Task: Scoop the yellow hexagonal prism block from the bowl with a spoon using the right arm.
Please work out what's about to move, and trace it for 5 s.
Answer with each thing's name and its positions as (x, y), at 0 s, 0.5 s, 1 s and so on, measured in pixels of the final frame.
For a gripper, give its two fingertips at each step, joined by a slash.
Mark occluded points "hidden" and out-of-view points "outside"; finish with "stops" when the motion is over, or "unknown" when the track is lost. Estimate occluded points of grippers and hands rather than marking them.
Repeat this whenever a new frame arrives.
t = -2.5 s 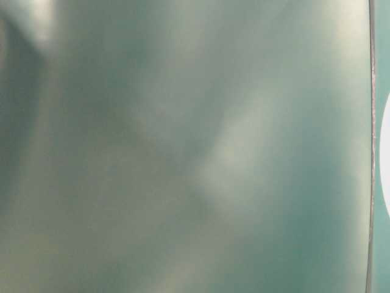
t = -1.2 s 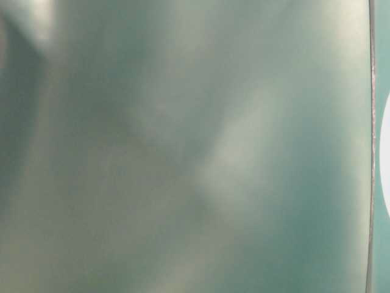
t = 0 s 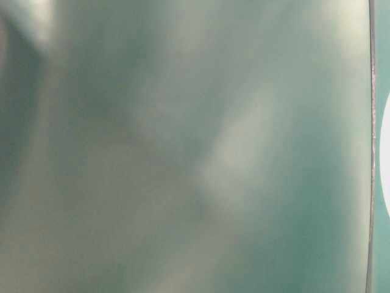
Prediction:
red plastic spoon: hidden hidden hidden hidden hidden hidden hidden hidden hidden (388, 93) (388, 114)
black robot gripper: outside outside outside outside outside outside outside outside outside (389, 93)/(389, 100) (389, 114)/(389, 120)

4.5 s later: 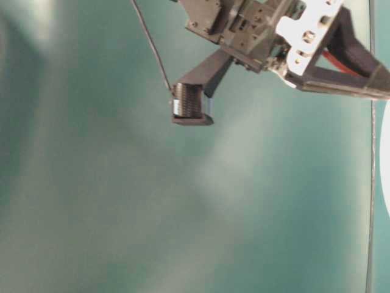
red plastic spoon: (388, 93) (388, 114) (388, 136) (385, 141) (321, 131) (263, 115) (251, 111) (252, 111) (253, 111) stops
yellow hexagonal block: hidden hidden hidden hidden (308, 173) (268, 155) (257, 149) (258, 148) (260, 148) (262, 147) (264, 147)
black robot gripper: (389, 93)/(389, 100) (389, 114)/(389, 120) (389, 134)/(389, 140) (382, 133)/(379, 138) (318, 114)/(313, 120) (259, 93)/(252, 99) (246, 88)/(239, 94) stops

